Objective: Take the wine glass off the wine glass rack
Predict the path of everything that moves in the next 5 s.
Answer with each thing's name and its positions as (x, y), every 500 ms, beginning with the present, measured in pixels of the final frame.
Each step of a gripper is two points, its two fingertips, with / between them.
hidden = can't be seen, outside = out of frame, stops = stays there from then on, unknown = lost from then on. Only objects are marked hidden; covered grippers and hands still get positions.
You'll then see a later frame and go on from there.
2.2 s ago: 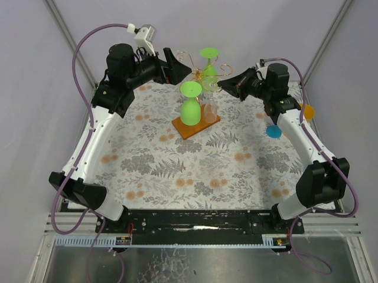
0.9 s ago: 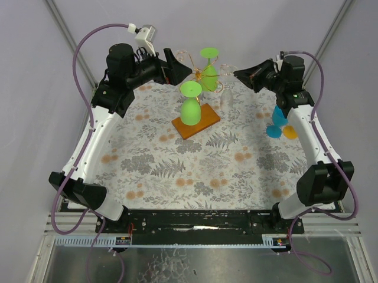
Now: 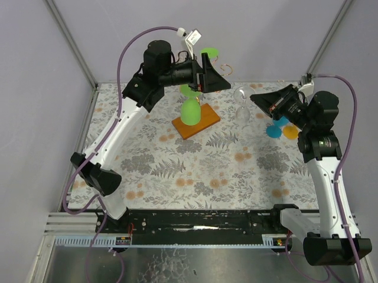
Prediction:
clear wine glass: (243, 108) (243, 101) (241, 100) (241, 101) (247, 105) (254, 113) (249, 117) (242, 130) (241, 137) (242, 140) (251, 131)
robot's left gripper: (218, 82)/(230, 84) (232, 97)/(241, 98) (238, 100)/(246, 99) (241, 97)/(242, 97) (247, 102)/(247, 102) (252, 115)/(252, 115) (240, 144)/(239, 145) (225, 162)/(225, 163) (223, 162)/(223, 162) (222, 163)/(222, 163) (228, 153)/(218, 165)
robot's right gripper: (252, 96)/(252, 96) (252, 94)/(252, 94) (251, 98)/(251, 98) (250, 99)/(250, 99) (253, 98)/(259, 101) (269, 86)/(280, 97) (263, 101)/(276, 114) (252, 113)/(265, 125) (248, 124)/(262, 135) (247, 124)/(257, 133) (249, 126)/(259, 134)

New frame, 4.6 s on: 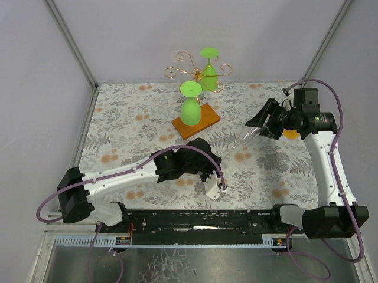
clear wine glass: (243, 140) (254, 127) (263, 115) (263, 113) (261, 116) (261, 117) (261, 117) (261, 117) (261, 117) (261, 117) hidden
robot's left gripper: (222, 163)/(222, 163) (231, 146)/(219, 164) (240, 114)/(242, 141) (230, 69)/(247, 94) (203, 66)/(222, 75) (194, 67)/(212, 72) (196, 69)/(212, 73) (185, 63)/(202, 64) (163, 66)/(179, 62) (160, 62)/(176, 58) (159, 64)/(174, 60)
robot's right gripper: (247, 125)/(256, 132) (254, 122)/(265, 129) (266, 95)/(278, 100) (257, 99)/(271, 101) (259, 105)/(273, 106) (259, 109)/(272, 110) (258, 103)/(274, 105) (265, 78)/(284, 81) (251, 69)/(262, 76) (218, 83)/(224, 93) (201, 88)/(206, 98)

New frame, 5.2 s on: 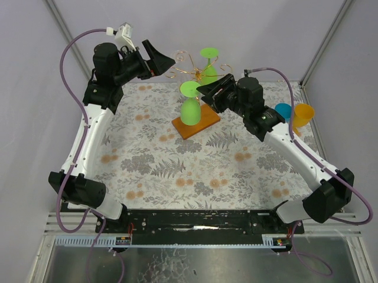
green wine glass: (191, 104) (191, 104) (190, 104) (190, 103) (190, 100) (187, 99) (184, 101) (184, 96) (188, 98) (195, 98) (202, 99)
robot's right gripper: (198, 88)/(203, 97) (198, 89)/(200, 93) (197, 90)/(199, 93) (198, 91)/(198, 91) (197, 89)/(197, 89) (194, 85)/(194, 85) (191, 88)/(191, 88) (191, 83)/(191, 83) (193, 85)/(193, 85) (198, 85)/(198, 85) (206, 86)/(206, 86)

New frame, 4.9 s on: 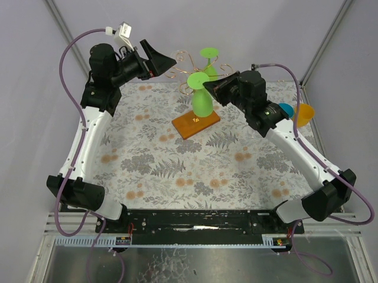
green wine glass: (201, 96) (206, 110) (220, 114) (220, 113) (220, 111) (219, 107) (222, 107) (230, 103) (233, 113) (231, 123) (227, 130)
robot's left gripper: (161, 64)/(175, 60) (172, 65)/(181, 60) (197, 90)/(205, 85) (213, 108)/(221, 104) (216, 107)/(224, 102) (219, 105)/(222, 102) (222, 103)/(222, 103) (230, 105)/(230, 106) (228, 133)/(228, 133) (225, 150)/(225, 150) (214, 156)/(214, 157)
robot's right gripper: (205, 84)/(205, 84) (210, 98)/(210, 98) (226, 107)/(226, 107) (228, 104)/(228, 104) (226, 107)/(226, 107) (226, 106)/(226, 106) (231, 105)/(231, 106) (243, 105)/(253, 117) (244, 112)/(258, 126) (230, 113)/(245, 127) (223, 118)/(239, 131)

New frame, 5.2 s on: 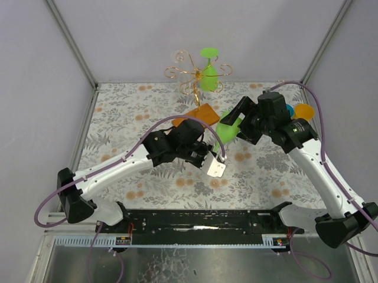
green wine glass: (225, 133) (224, 134) (224, 136) (244, 140) (265, 144) (282, 147) hidden (301, 144) stops
robot's left gripper: (211, 158)/(211, 158) (209, 157)/(209, 157) (210, 158)/(210, 159) (214, 150)/(211, 158) (213, 143)/(209, 160) (219, 128)/(220, 147) (220, 121)/(225, 144) (218, 121)/(224, 143) (215, 121)/(222, 142) (213, 121)/(220, 142) (210, 114)/(219, 134)
robot's right gripper: (222, 121)/(237, 134) (223, 121)/(237, 134) (220, 124)/(234, 136) (226, 123)/(239, 134) (252, 120)/(268, 130) (282, 133)/(300, 142) (301, 144)/(316, 155) (302, 138)/(317, 149) (299, 135)/(314, 145) (298, 132)/(316, 144) (310, 121)/(329, 136)

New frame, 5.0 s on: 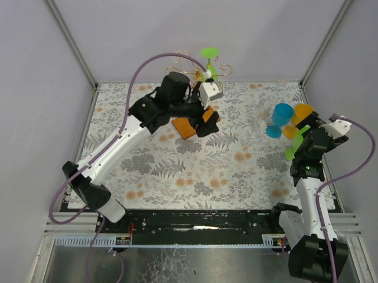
robot's left gripper: (210, 110)/(219, 130) (165, 45)/(184, 50) (153, 62)/(170, 61) (149, 63)/(167, 63) (150, 64)/(167, 65) (151, 68)/(168, 69) (151, 69)/(168, 70) (152, 71)/(168, 72) stops
robot's right gripper: (312, 118)/(331, 133) (301, 44)/(316, 58) (252, 34)/(254, 45) (230, 43)/(232, 53) (222, 47)/(223, 54) (217, 48)/(218, 55) (216, 50)/(217, 54) (216, 51)/(216, 51) (217, 50)/(217, 50) (220, 47)/(220, 47) (220, 49)/(220, 49)

